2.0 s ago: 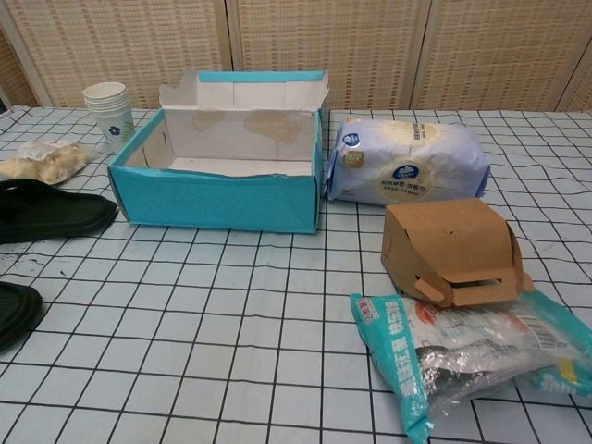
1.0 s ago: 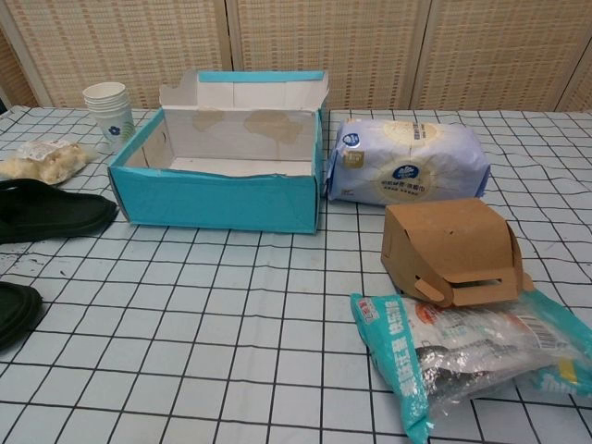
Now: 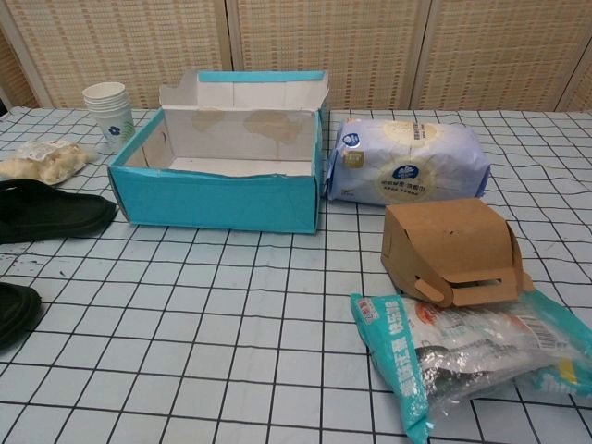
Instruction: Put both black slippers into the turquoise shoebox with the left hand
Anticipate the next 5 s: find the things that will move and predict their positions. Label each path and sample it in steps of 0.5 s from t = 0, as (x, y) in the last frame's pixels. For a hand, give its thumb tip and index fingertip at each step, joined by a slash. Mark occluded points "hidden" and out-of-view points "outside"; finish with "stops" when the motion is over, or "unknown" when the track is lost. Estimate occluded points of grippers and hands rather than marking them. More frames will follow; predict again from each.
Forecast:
black slipper: (8, 315) (10, 299) (6, 269) (6, 221) (38, 132) (147, 83) (220, 91) (219, 126) (208, 151) (198, 167) (199, 165)
turquoise shoebox: (222, 157) (222, 157) (222, 157) (222, 157) (222, 157) (222, 157) (220, 158) (213, 161) (201, 161) (192, 162) (193, 161)
left robot hand: outside outside outside outside (22, 146)/(34, 126) (134, 101)/(153, 85) (215, 107)/(232, 94) (222, 142)/(238, 129) (218, 169)/(235, 157) (211, 183)/(230, 174) (215, 173)/(245, 157)

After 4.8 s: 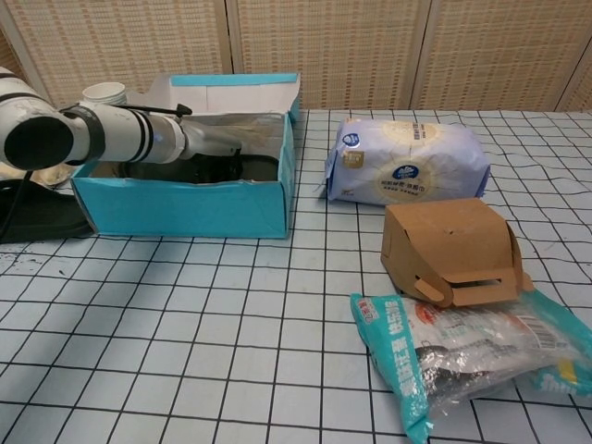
black slipper: (196, 169) (204, 158) stops
black slipper: (32, 213) (32, 213) (32, 213) (32, 213) (32, 213) (31, 212) (29, 211) (22, 203) (13, 177) (21, 140) (101, 107)
left robot hand: (209, 185)/(228, 178) (225, 155)/(269, 126) (163, 135)/(208, 84) (84, 124)/(125, 77) (4, 175)/(40, 154) (6, 206)/(36, 186) (14, 210)/(38, 196) (8, 202)/(26, 192) outside (2, 109)/(18, 101) (85, 95)/(104, 82)

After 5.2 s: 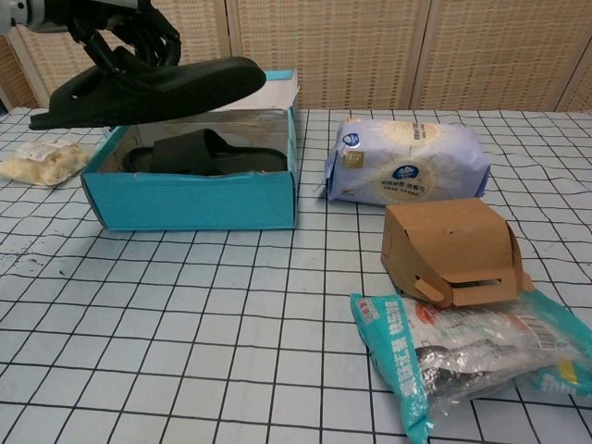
black slipper: (204, 158) (204, 158) (207, 160) (206, 159) (189, 155) (177, 153) (176, 154) (181, 155) (180, 156) (170, 157) (153, 155)
black slipper: (148, 95) (191, 126) (196, 153) (198, 163) (183, 172) (171, 177) (172, 174) (179, 166) (178, 166) (170, 166) (154, 168)
turquoise shoebox: (196, 157) (196, 157) (197, 158) (196, 159) (180, 156) (169, 156) (167, 156) (171, 156) (170, 156) (161, 156) (144, 156)
stack of paper cups: (111, 117) (111, 117) (111, 116) (109, 116) hidden (85, 113) (77, 117) (72, 125) (71, 124) (67, 125) hidden
clear bag of pale snacks: (45, 162) (45, 162) (45, 162) (45, 162) (43, 162) (41, 162) (40, 162) (40, 162) (39, 162) (36, 162) (29, 162)
left robot hand: (141, 85)/(162, 69) (196, 120)/(213, 102) (202, 149)/(220, 130) (195, 162)/(215, 145) (181, 176)/(202, 163) (173, 184)/(194, 172) (170, 177)/(195, 166) (162, 159)/(223, 128) (157, 158)/(217, 125) (151, 169)/(210, 140) (141, 177)/(200, 152)

